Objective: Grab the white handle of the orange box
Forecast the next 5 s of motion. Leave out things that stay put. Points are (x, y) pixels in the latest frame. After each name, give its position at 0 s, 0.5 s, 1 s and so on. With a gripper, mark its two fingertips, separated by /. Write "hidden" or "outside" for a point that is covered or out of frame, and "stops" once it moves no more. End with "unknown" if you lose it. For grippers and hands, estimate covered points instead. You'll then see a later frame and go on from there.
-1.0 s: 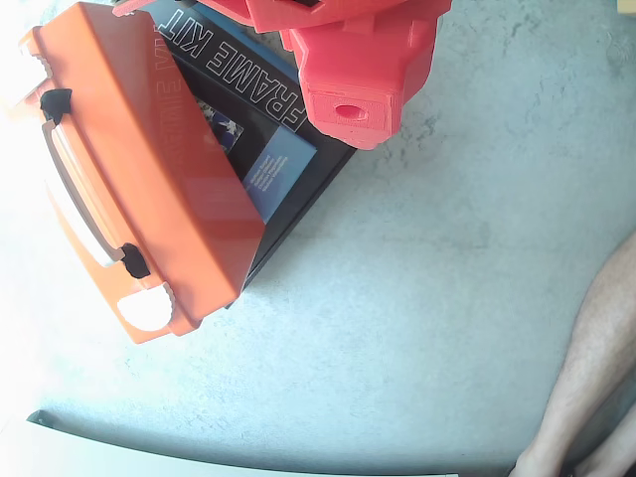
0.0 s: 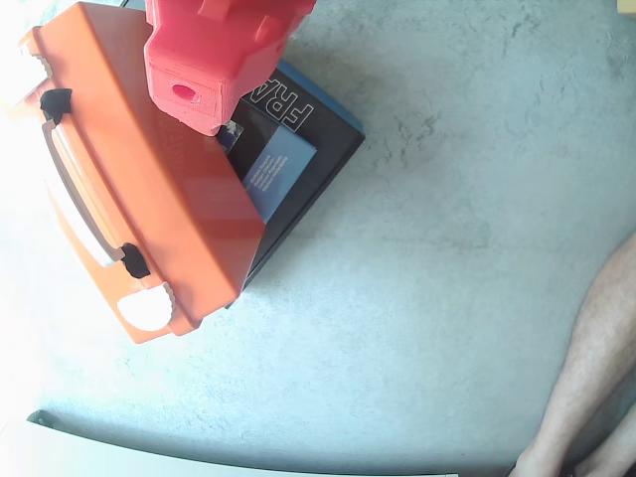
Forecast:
red robot gripper: (212, 133)/(219, 124) (226, 82)/(232, 74) (182, 151)/(200, 129) (126, 133)/(166, 102) (121, 146)/(164, 114) (128, 168)/(170, 136) (137, 198)/(173, 166) (111, 222)/(148, 190) (102, 232)/(139, 199) (92, 242)/(131, 209) (84, 253)/(122, 221)

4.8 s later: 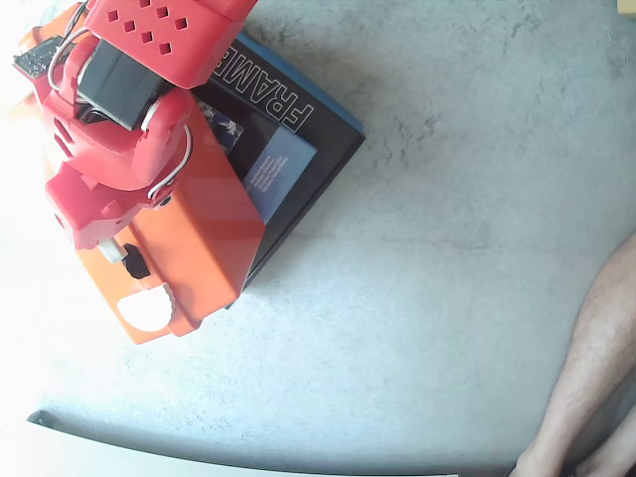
orange box with white handle: (139, 173) (135, 177) (132, 180) (132, 180) (135, 176) (137, 176) (162, 173) (193, 171) (180, 193) (191, 182) (206, 167)
red robot gripper: (86, 247)/(125, 215) (79, 261)/(117, 231) (72, 275)/(108, 248) (62, 275)/(90, 255) (49, 265)/(65, 257) (46, 252)/(55, 250) (79, 224)/(90, 218) (95, 212)/(110, 203) (38, 251)/(57, 242) (13, 271)/(30, 264) (0, 283)/(14, 278)

